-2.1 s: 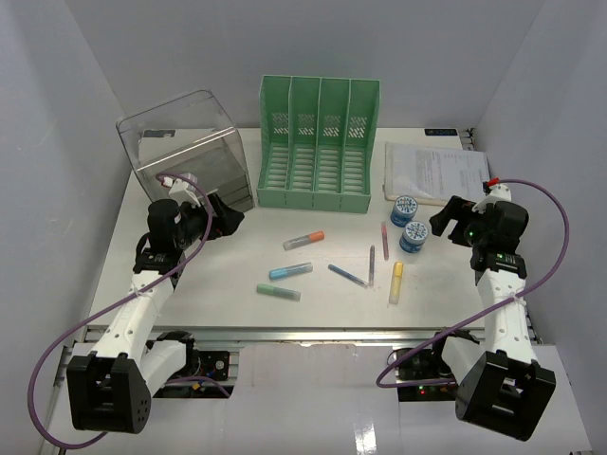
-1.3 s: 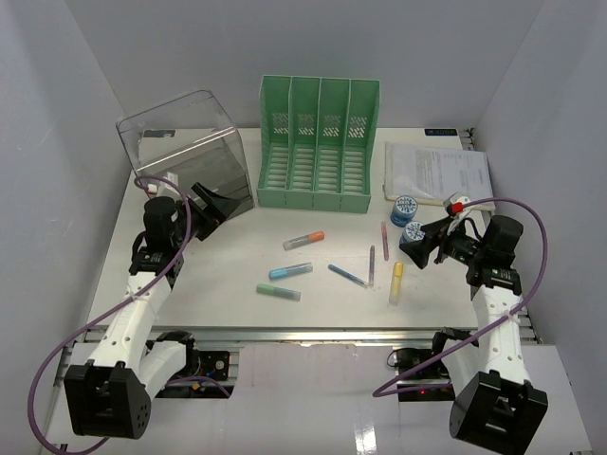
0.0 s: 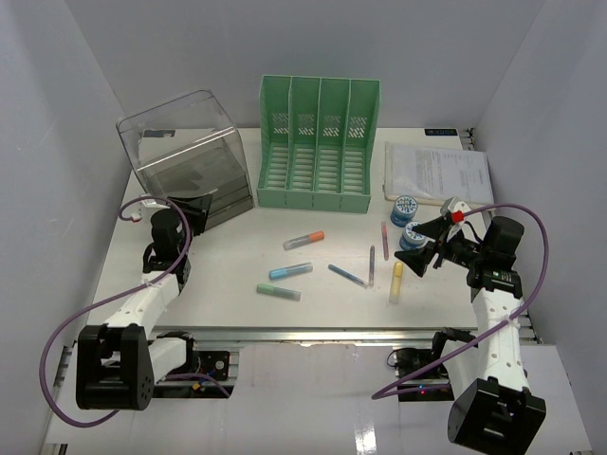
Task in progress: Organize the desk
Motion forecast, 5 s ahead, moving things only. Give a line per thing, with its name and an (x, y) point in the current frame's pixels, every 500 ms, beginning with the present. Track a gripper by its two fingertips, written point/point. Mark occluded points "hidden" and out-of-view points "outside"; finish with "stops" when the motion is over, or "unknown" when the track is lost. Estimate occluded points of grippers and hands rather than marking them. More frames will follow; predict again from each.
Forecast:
robot's left gripper: (206, 204)/(209, 195) (201, 197)/(202, 188) (199, 198)/(199, 191) (199, 194)/(199, 193) (200, 196)/(200, 195) (202, 196)/(202, 195) (206, 194)/(206, 193) (206, 194)/(206, 193) (206, 193)/(205, 192) (208, 201)/(210, 187) (214, 223)/(214, 223)
robot's right gripper: (395, 251)/(412, 228) (395, 251)/(412, 228) (395, 251)/(412, 228) (395, 251)/(412, 227) (385, 252)/(399, 229) (300, 202)/(304, 183) (258, 181)/(261, 169) (246, 172)/(251, 163) (242, 171)/(243, 165) (240, 183)/(239, 178) (247, 170)/(245, 165)

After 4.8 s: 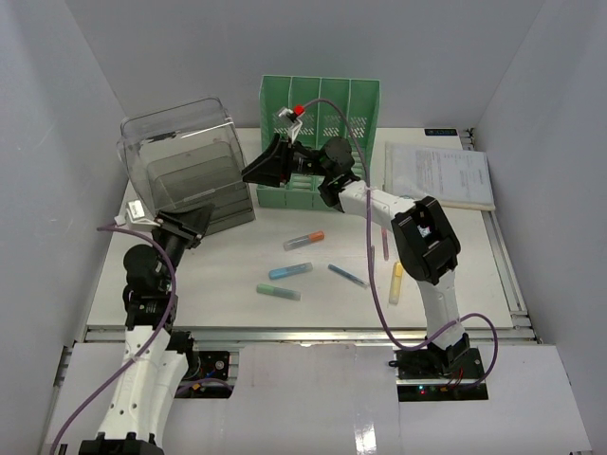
robot's left gripper: (208, 207)/(211, 203) (213, 230)/(213, 230) (197, 216)/(200, 207) (202, 219)/(204, 207) (201, 204)/(201, 195) (198, 202)/(198, 197) (198, 198)/(198, 197) (198, 196)/(198, 195) (199, 195)/(199, 195) (202, 200)/(200, 190) (207, 214)/(209, 208)
robot's right gripper: (243, 176)/(242, 171) (249, 167)/(247, 161) (250, 173)/(249, 166) (266, 206)/(269, 191) (269, 211)/(271, 196) (268, 211)/(271, 196) (259, 201)/(263, 187) (247, 192)/(253, 181) (237, 189)/(242, 178) (234, 182)/(236, 176) (235, 182)/(236, 178)

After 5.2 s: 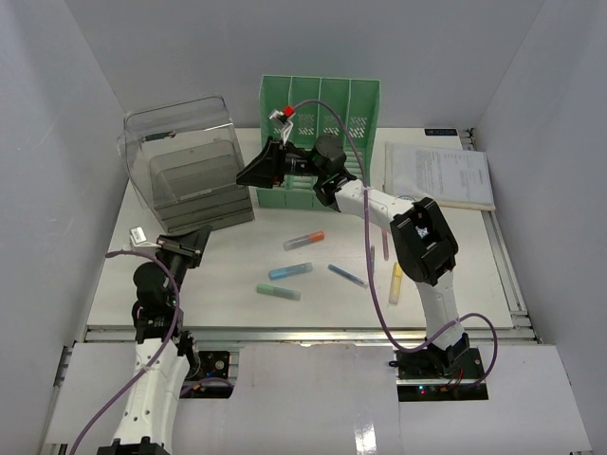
robot's left gripper: (208, 226)/(208, 225) (206, 217)/(206, 217) (187, 194)/(187, 191) (183, 188)/(184, 186) (181, 177)/(182, 175) (181, 173)/(181, 170) stops
robot's right gripper: (236, 180)/(236, 176) (238, 178)/(237, 173) (240, 184)/(239, 180) (247, 189)/(246, 180) (308, 189)/(321, 176) (400, 222)/(431, 215) (404, 230)/(432, 226) (398, 230)/(425, 227) (391, 228)/(417, 223) (393, 239)/(420, 233) (397, 241)/(417, 237)

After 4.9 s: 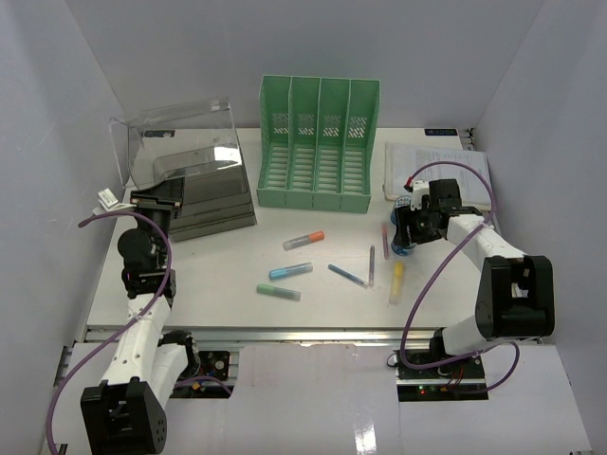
blue jar with patterned lid: (404, 241) (396, 237) hidden (222, 199) (225, 168) (223, 174) stops
robot's left gripper: (180, 171)/(181, 168) (181, 171)/(181, 168) (179, 160)/(178, 158) stops
robot's right gripper: (396, 242)/(416, 238) (383, 240)/(399, 226) (283, 249)/(274, 223) (232, 211)/(223, 188) (232, 184)/(227, 163) (229, 183)/(222, 153) (329, 253)/(322, 218) (388, 223)/(415, 211) (396, 211)/(424, 207) (391, 213)/(419, 212) (390, 210)/(410, 207)

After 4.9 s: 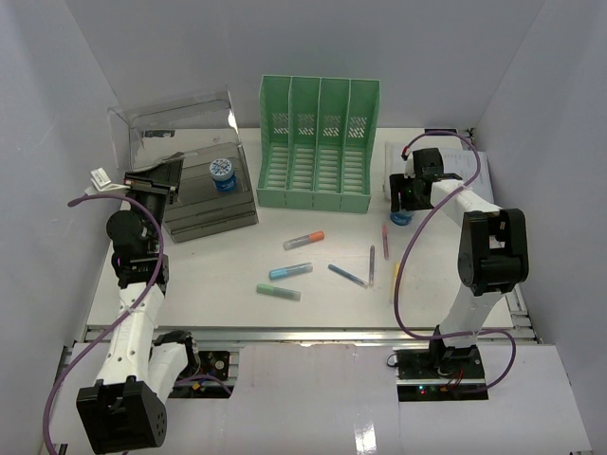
blue jar with patterned lid: (403, 209) hidden (218, 220) (203, 193) (188, 182) (180, 181) stops
robot's left gripper: (179, 155)/(179, 153) (179, 155)/(179, 153) (179, 155)/(179, 153) (179, 155)/(179, 153) (180, 156)/(180, 153) (180, 156)/(181, 154) (187, 180)/(188, 175) (205, 232)/(205, 217) (210, 233)/(211, 222) (207, 216)/(207, 210) (208, 212)/(208, 211)
robot's right gripper: (393, 209)/(414, 207) (357, 217)/(367, 196) (274, 251)/(256, 233) (206, 205)/(192, 191) (208, 182)/(194, 164) (210, 187)/(196, 166) (286, 261)/(270, 237) (339, 247)/(336, 216) (352, 253)/(354, 229) (360, 258)/(361, 231) (363, 258)/(365, 230)

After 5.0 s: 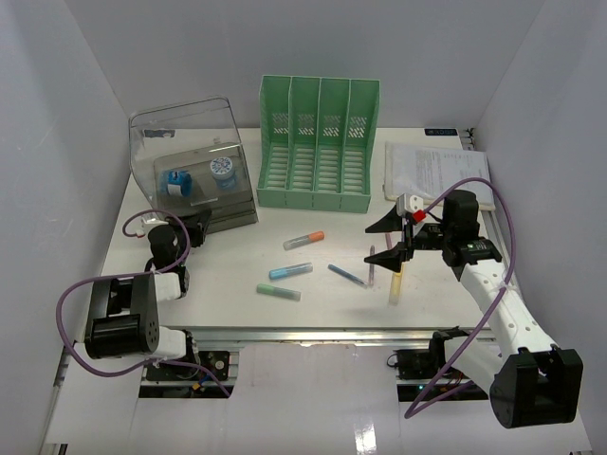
thin blue pen: (348, 276) (348, 276) (348, 276) (348, 276) (348, 276) (348, 276) (348, 276) (345, 278) (338, 279) (291, 246) (234, 222)
robot's left gripper: (208, 212)/(208, 211) (210, 233)/(210, 232) (216, 252)/(218, 231) (231, 257)/(237, 240) (322, 279)/(343, 276) (340, 273)/(358, 264) (340, 277)/(354, 269) (341, 279)/(348, 276) (339, 280)/(342, 279) (315, 258)/(317, 257) (230, 222)/(231, 220)
robot's right gripper: (363, 257)/(365, 230) (363, 257)/(365, 229) (364, 257)/(367, 230) (365, 255)/(370, 228) (389, 228)/(407, 213) (398, 219)/(418, 205) stops

